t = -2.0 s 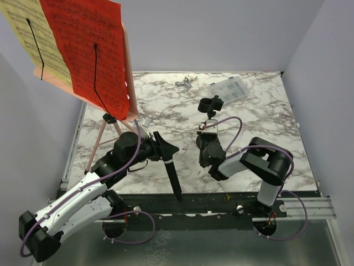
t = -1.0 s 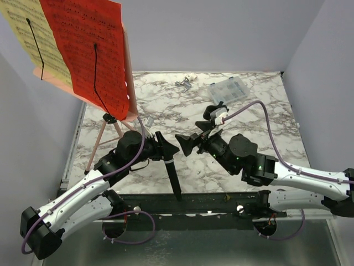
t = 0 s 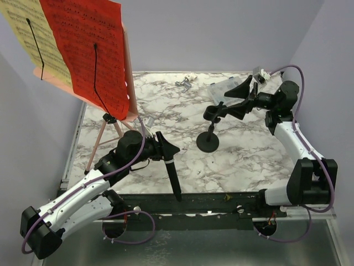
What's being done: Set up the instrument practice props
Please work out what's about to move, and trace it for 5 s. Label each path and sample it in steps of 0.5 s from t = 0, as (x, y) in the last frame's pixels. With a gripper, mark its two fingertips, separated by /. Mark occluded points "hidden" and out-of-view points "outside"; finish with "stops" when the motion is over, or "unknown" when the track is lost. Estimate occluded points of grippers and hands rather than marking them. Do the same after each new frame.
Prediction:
black microphone: (172, 170) (172, 168) (174, 167) (174, 166) (174, 166) (177, 163) (181, 157) (182, 154) (180, 157) (178, 160) (182, 171)
black microphone stand: (211, 130) (211, 130) (211, 130) (211, 130) (211, 129) (212, 128) (199, 132) stops
robot's left gripper: (173, 149)/(179, 149) (175, 146)/(181, 147) (176, 146)/(183, 146) (178, 146)/(184, 146) (178, 145)/(184, 146) (182, 141)/(188, 142) (185, 136)/(191, 138) (188, 132)/(194, 134) (186, 135)/(192, 137) (184, 140)/(190, 141) (190, 151)/(195, 154)
robot's right gripper: (223, 109)/(225, 94) (223, 115)/(221, 100) (221, 114)/(218, 102) (218, 116)/(216, 101) (216, 118)/(215, 100) (215, 115)/(215, 97) (203, 114)/(206, 108) (202, 118)/(214, 108) (198, 124)/(207, 110) (195, 126)/(205, 113) (204, 124)/(208, 120)

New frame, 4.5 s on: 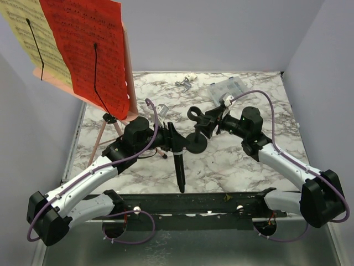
black microphone: (178, 161) (183, 170) (206, 158) (217, 135) (217, 116) (216, 108) (216, 109) (215, 111) (213, 116) stops
black microphone stand: (197, 131) (200, 133) (207, 139) (210, 142) (209, 142) (208, 142) (205, 143) (202, 143) stops
robot's left gripper: (184, 140)/(190, 142) (193, 154)/(198, 158) (218, 156)/(222, 164) (234, 112)/(240, 122) (232, 89)/(240, 99) (234, 81)/(242, 91) (234, 82)/(242, 92) (235, 87)/(243, 98) (230, 100)/(237, 110) (228, 100)/(235, 110) (222, 101)/(232, 113)
robot's right gripper: (195, 125)/(205, 113) (205, 124)/(209, 120) (215, 131)/(221, 126) (212, 134)/(219, 128) (211, 135)/(218, 128) (207, 136)/(216, 127) (204, 138)/(215, 126) (208, 134)/(212, 129) (207, 136)/(212, 129) (206, 138)/(213, 129) (204, 138)/(213, 126)

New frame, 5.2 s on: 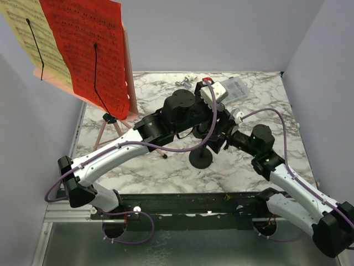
black microphone: (211, 117) (211, 117) (211, 117) (213, 118) (211, 118) (209, 117) (209, 117) (213, 118) (209, 113) (205, 108) (205, 106)
black microphone stand: (203, 145) (203, 145) (203, 145) (203, 146) (203, 145) (203, 145) (204, 144) (205, 143) (201, 139) (198, 136) (198, 136)
robot's left gripper: (217, 100)/(232, 118) (195, 137)/(207, 151) (178, 165)/(192, 172) (191, 156)/(203, 161) (195, 156)/(204, 159) (193, 158)/(202, 161) (195, 157)/(202, 158) (195, 155)/(201, 155) (185, 156)/(198, 158) (168, 159)/(180, 161) (152, 157)/(163, 160)
robot's right gripper: (203, 138)/(213, 126) (203, 135)/(209, 126) (203, 135)/(209, 127) (203, 136)/(209, 127) (199, 137)/(209, 122) (192, 132)/(200, 121) (195, 129)/(201, 122) (198, 128)/(204, 121) (195, 124)/(201, 117) (189, 115)/(202, 103) (203, 125)/(220, 113)

